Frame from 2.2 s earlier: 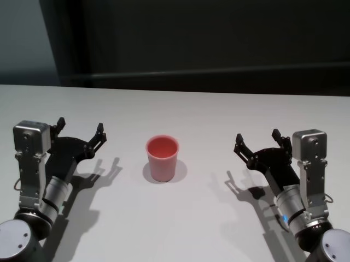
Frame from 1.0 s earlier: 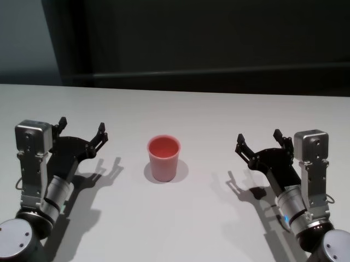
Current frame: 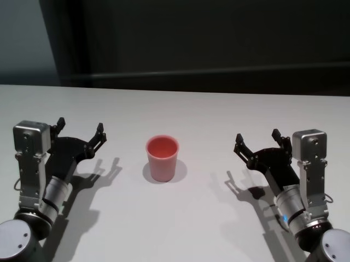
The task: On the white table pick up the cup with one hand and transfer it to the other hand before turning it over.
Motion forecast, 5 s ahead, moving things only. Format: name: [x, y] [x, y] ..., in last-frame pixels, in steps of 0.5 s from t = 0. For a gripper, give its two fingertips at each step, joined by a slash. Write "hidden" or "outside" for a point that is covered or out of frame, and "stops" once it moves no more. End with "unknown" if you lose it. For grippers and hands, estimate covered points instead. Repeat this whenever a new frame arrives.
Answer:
robot's left gripper: [64, 120]/[99, 125] [64, 120]/[99, 125] [64, 120]/[99, 125] [64, 120]/[99, 125] [64, 120]/[99, 125] [58, 117]/[94, 125] [60, 109]/[94, 125] [79, 102]/[108, 128] [104, 101]/[125, 134] [127, 107]/[138, 145] [142, 119]/[145, 157]

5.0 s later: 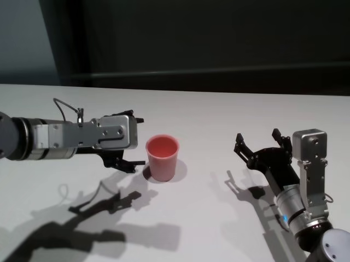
pink plastic cup: [163, 158] [163, 158] [163, 158] [163, 158] [163, 158] [163, 158] [163, 158] [163, 158] [163, 158] [162, 156] [160, 151]
robot's left gripper: [142, 119]/[145, 157] [151, 124]/[148, 162] [158, 129]/[150, 166] [167, 137]/[155, 172] [170, 141]/[156, 175] [168, 145]/[152, 177] [165, 148]/[149, 179] [165, 148]/[149, 178] [164, 151]/[151, 176] [161, 156]/[153, 171] [158, 160]/[155, 165]

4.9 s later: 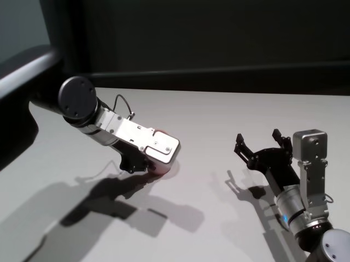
pink plastic cup: [160, 151] [160, 150] [162, 141] [173, 122] [187, 103] [201, 82] [215, 65] [227, 57] [236, 56] [240, 56] [239, 57]
robot's left gripper: [158, 159]/[155, 166] [156, 160]/[155, 163] [160, 154]/[159, 156] [173, 137]/[172, 140] [189, 116]/[189, 119] [206, 96]/[206, 98] [222, 76]/[223, 78] [234, 66]/[236, 69] [243, 64]/[245, 66] stops

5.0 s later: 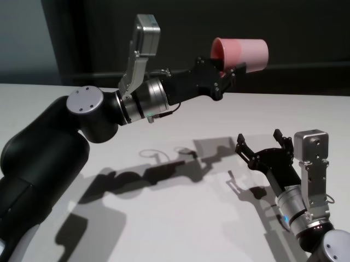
robot's right gripper: [240, 134]/[274, 131] [240, 134]/[274, 131] [240, 132]/[275, 128] [250, 116]/[283, 117] [273, 98]/[293, 108] [281, 86]/[284, 101] [283, 77]/[274, 93] [277, 65]/[265, 82] [271, 57]/[258, 74] [265, 58]/[251, 74] [259, 56]/[245, 72]

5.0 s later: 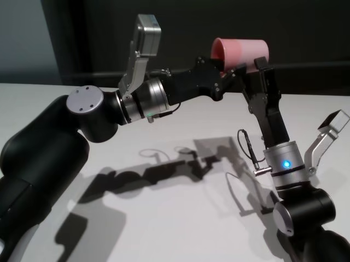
robot's left gripper: [245, 64]/[247, 66] [245, 64]/[247, 66] [245, 64]/[247, 66] [245, 64]/[247, 66] [245, 64]/[247, 66] [245, 64]/[247, 66] [245, 64]/[247, 66] [245, 64]/[247, 66] [245, 63]/[248, 66] [245, 59]/[252, 69] [242, 54]/[256, 75]
robot's right gripper: [259, 56]/[245, 72] [261, 48]/[246, 64] [262, 42]/[246, 58] [259, 39]/[244, 55] [258, 39]/[244, 54] stops

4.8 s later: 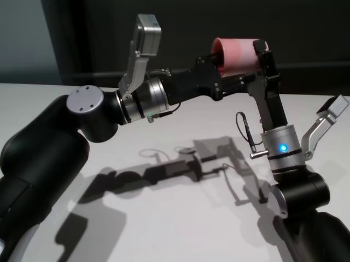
robot's left gripper: [244, 56]/[255, 72] [241, 52]/[257, 77] [241, 56]/[258, 84] [229, 64]/[247, 91] [204, 64]/[226, 90] [177, 65]/[203, 87] [150, 72]/[180, 89] [126, 85]/[158, 98] [111, 102]/[144, 112] [103, 111]/[136, 119] [100, 113]/[133, 120]

